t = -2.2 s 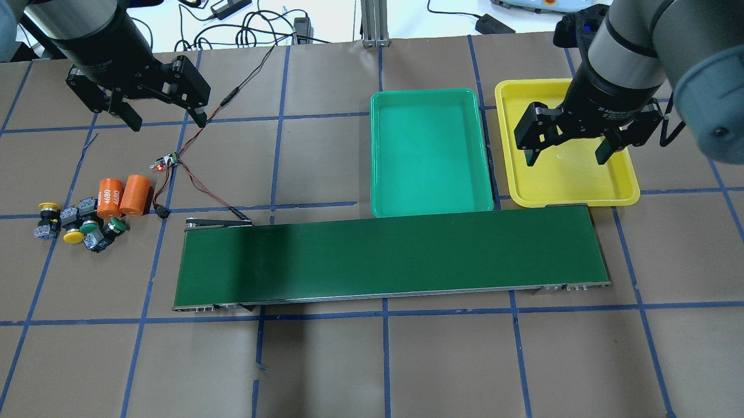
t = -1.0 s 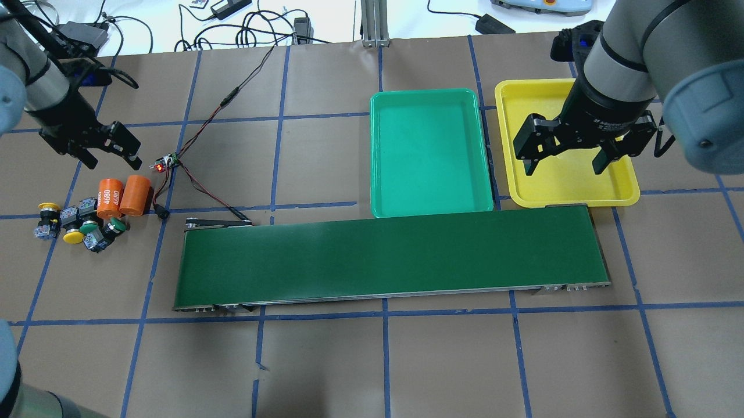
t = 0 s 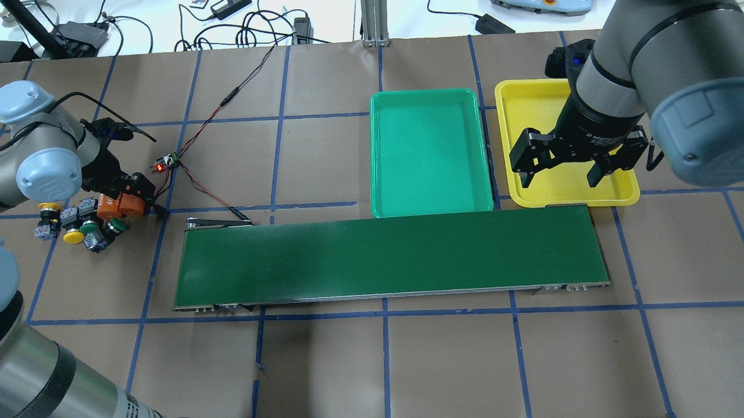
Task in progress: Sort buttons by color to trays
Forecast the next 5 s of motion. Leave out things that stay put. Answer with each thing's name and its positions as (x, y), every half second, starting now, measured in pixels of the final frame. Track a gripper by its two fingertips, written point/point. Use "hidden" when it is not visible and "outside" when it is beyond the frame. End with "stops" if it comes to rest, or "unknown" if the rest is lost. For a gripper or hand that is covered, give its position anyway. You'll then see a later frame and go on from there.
plain orange cylinder: (134, 200) (137, 200) (146, 182) (170, 195) (206, 235) (222, 259) (233, 265) (242, 266) (250, 265) (259, 264) (267, 264)
robot's left gripper: (119, 198)/(154, 201) (132, 199)/(151, 201) (134, 184)/(153, 186) (156, 190)/(172, 201) (201, 237)/(207, 258) (215, 252)/(218, 274) (192, 204)/(202, 244) (123, 152)/(148, 178) (85, 161)/(124, 163) (81, 190)/(120, 184) (95, 198)/(124, 193)

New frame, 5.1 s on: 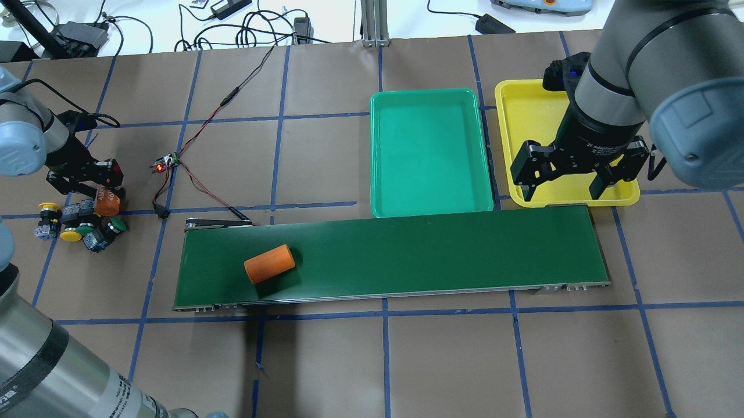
plain orange cylinder: (269, 264) (277, 263) (286, 262) (295, 260) (304, 258) (312, 256) (320, 255) (328, 254) (337, 253) (346, 253) (355, 252)
orange cylinder marked 4680: (107, 197) (136, 205) (165, 212) (203, 231) (232, 250) (241, 252) (254, 258) (268, 267) (270, 258) (281, 259) (292, 261)
robot's left gripper: (97, 198)/(123, 194) (103, 190)/(125, 187) (143, 194)/(165, 197) (207, 229)/(222, 244) (232, 242)/(241, 263) (224, 225)/(240, 260) (151, 182)/(171, 212) (115, 190)/(132, 214) (115, 205)/(126, 231) (111, 214)/(122, 241) (119, 229)/(124, 241)
robot's right gripper: (528, 196)/(589, 194) (530, 220)/(593, 219) (532, 218)/(595, 217) (533, 216)/(597, 215) (532, 214)/(595, 213) (532, 210)/(595, 209) (532, 201)/(595, 200) (532, 199)/(594, 197) (526, 196)/(585, 193) (524, 193)/(582, 190) (531, 175)/(591, 172)

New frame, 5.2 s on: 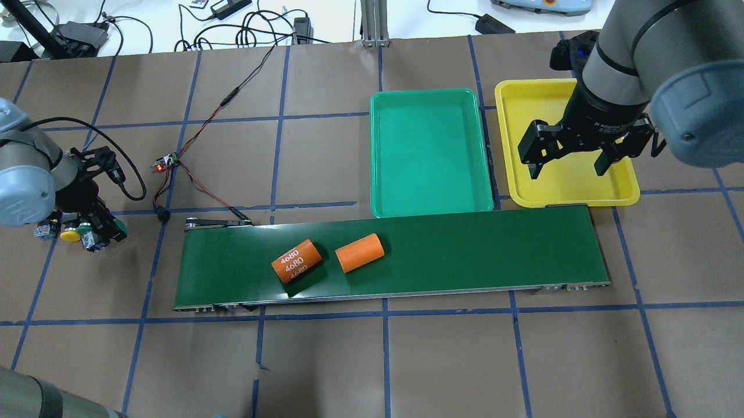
plain orange cylinder: (359, 252) (369, 252) (378, 251) (385, 251) (397, 251) (407, 250) (417, 249) (426, 248) (436, 248) (445, 247) (455, 246)
orange cylinder marked 4680: (296, 261) (304, 258) (311, 256) (320, 256) (331, 255) (341, 255) (350, 254) (360, 253) (370, 253) (379, 252) (388, 251)
green push button: (103, 235) (161, 229) (223, 252) (238, 253) (253, 252) (262, 252) (271, 252) (281, 251) (290, 250) (299, 249) (308, 248)
robot's left gripper: (118, 226)/(125, 237) (181, 217)/(189, 230) (236, 240)/(245, 253) (211, 220)/(235, 245) (124, 204)/(138, 235) (66, 181)/(84, 208) (69, 183)/(78, 211) (75, 197)/(73, 227) (86, 207)/(83, 237) (86, 202)/(83, 232) (85, 199)/(78, 231)
robot's right gripper: (534, 174)/(595, 171) (537, 178)/(598, 175) (549, 182)/(610, 180) (557, 177)/(620, 176) (558, 176)/(620, 175) (559, 180)/(621, 178) (559, 181)/(622, 180) stops

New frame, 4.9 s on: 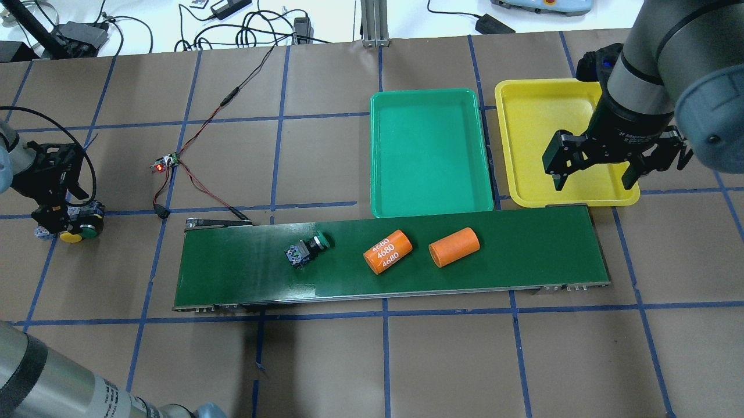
plain orange cylinder: (453, 246) (463, 246) (473, 245) (482, 245) (492, 244) (502, 243) (512, 242) (522, 242) (532, 241) (541, 241) (550, 240)
orange cylinder marked 4680: (387, 252) (397, 251) (406, 251) (416, 250) (426, 249) (435, 248) (445, 248) (456, 247) (465, 246) (474, 245) (483, 245)
green push button: (307, 248) (317, 248) (325, 248) (334, 248) (344, 246) (354, 246) (363, 245) (373, 244) (383, 243) (392, 243) (401, 243)
green push button: (91, 219) (91, 220) (91, 220) (91, 209) (97, 208) (158, 230) (209, 240) (257, 248) (271, 248) (281, 248) (291, 248)
robot's left gripper: (85, 199)/(79, 231) (87, 200)/(80, 232) (90, 202)/(84, 233) (98, 196)/(94, 223) (97, 194)/(100, 218) (145, 222)/(167, 237) (209, 240)/(245, 242) (246, 250)/(283, 244) (234, 239)/(278, 232) (148, 208)/(189, 214) (92, 187)/(114, 213)
robot's right gripper: (559, 185)/(622, 184) (560, 184)/(623, 183) (559, 177)/(622, 177) (560, 172)/(623, 171) (560, 172)/(623, 172) (558, 183)/(620, 183) (553, 181)/(615, 195) (538, 160)/(587, 197) (519, 152)/(556, 198) (499, 167)/(534, 211) (481, 184)/(516, 227)

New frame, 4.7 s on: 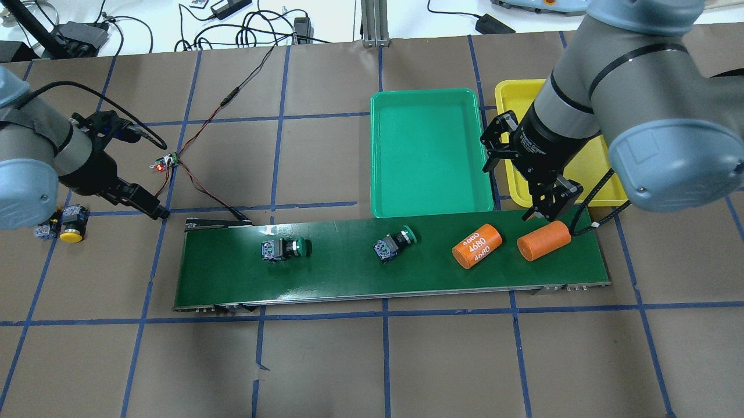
plain orange cylinder: (544, 240) (553, 240) (561, 239) (570, 239) (581, 237) (588, 233) (591, 221) (598, 214) (636, 221) (644, 222) (644, 222)
orange cylinder marked 4680: (477, 245) (485, 245) (491, 245) (500, 243) (512, 243) hidden hidden (538, 238) (549, 235) (560, 233) (570, 233)
green push button: (395, 243) (403, 243) (410, 243) (420, 242) (431, 241) (440, 240) (447, 234) (448, 212) (452, 181) stops
green push button: (284, 248) (293, 248) (301, 248) (309, 247) (321, 247) (331, 246) (339, 246) (348, 245) (358, 244) (368, 244) (378, 243)
yellow push button: (73, 224) (73, 224) (73, 224) (73, 224) (73, 224) (73, 221) (75, 210) (106, 201) (196, 232) (232, 250) (244, 252)
robot's left gripper: (123, 201)/(159, 214) (82, 183)/(97, 212) (68, 193)/(69, 225) (66, 202)/(63, 235) (69, 206)/(66, 238) (74, 206)/(71, 235) (66, 201)/(71, 226) (101, 192)/(125, 207) (186, 233)/(222, 234) (215, 260)/(252, 253) (199, 235)/(244, 227)
robot's right gripper: (491, 171)/(526, 215) (478, 190)/(513, 232) (454, 202)/(485, 242) (436, 201)/(464, 240) (428, 219)/(455, 256) (428, 225)/(453, 259) (435, 234)/(447, 250) (433, 197)/(444, 212) (438, 168)/(449, 182) (443, 158)/(463, 182) (446, 145)/(474, 179)

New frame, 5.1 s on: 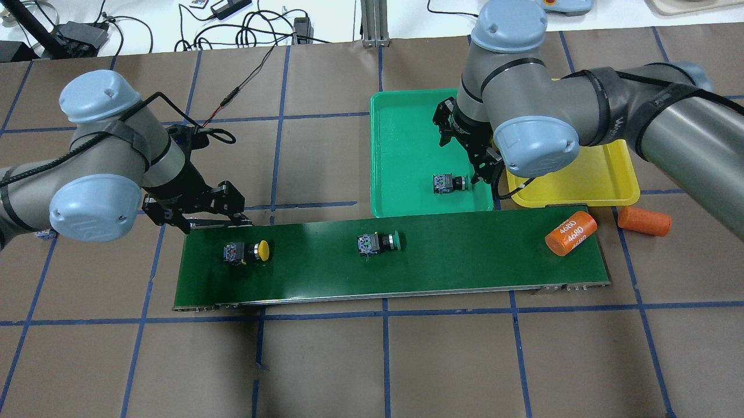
orange cylinder marked 4680: (571, 233) (581, 233) (592, 232) (613, 234) (650, 243) stops
green push button: (379, 243) (389, 242) (398, 242) (408, 241) (418, 240) (428, 240) (438, 240) (447, 240) (455, 235) (446, 199) (436, 163)
yellow push button: (245, 252) (255, 252) (265, 252) (275, 251) (284, 250) (293, 250) (303, 248) (313, 248) (324, 247) (333, 247) (343, 246)
yellow push button: (48, 221) (48, 221) (48, 221) (48, 221) (48, 221) (49, 221) (54, 222) (57, 222) (63, 221) (111, 213) (159, 204)
robot's left gripper: (192, 230)/(237, 223) (101, 209)/(141, 215) (52, 188)/(70, 218) (34, 189)/(37, 224) (44, 191)/(45, 225) (47, 203)/(48, 236) (46, 207)/(46, 240) (48, 211)/(54, 241) (53, 221)/(63, 235) (65, 202)/(77, 210) (144, 203)/(162, 205)
robot's right gripper: (447, 145)/(475, 179) (451, 151)/(481, 187) (448, 164)/(478, 200) (435, 184)/(458, 223) (426, 208)/(446, 246) (427, 216)/(447, 254) (429, 217)/(449, 255) (432, 222)/(450, 256) (448, 229)/(456, 245) (442, 174)/(450, 192) (428, 148)/(435, 165)

